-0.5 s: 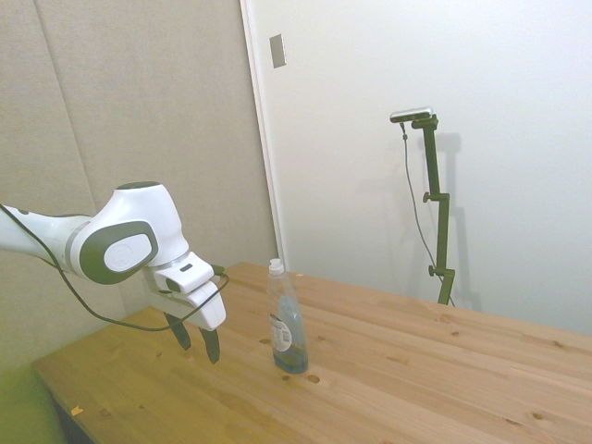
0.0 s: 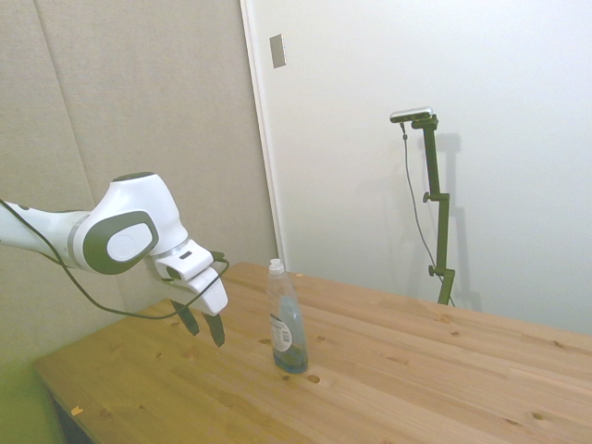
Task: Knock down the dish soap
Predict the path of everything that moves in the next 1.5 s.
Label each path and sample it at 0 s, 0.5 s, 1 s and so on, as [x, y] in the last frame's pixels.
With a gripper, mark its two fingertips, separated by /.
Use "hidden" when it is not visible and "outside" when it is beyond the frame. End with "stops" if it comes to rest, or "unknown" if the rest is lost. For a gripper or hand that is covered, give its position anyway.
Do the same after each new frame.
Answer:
clear bottle of blue dish soap: [287, 324] [287, 324] [287, 324] [298, 318]
gripper: [219, 341]/[196, 329] [246, 319]/[233, 313] [263, 315]/[258, 312] [289, 297]/[289, 297]

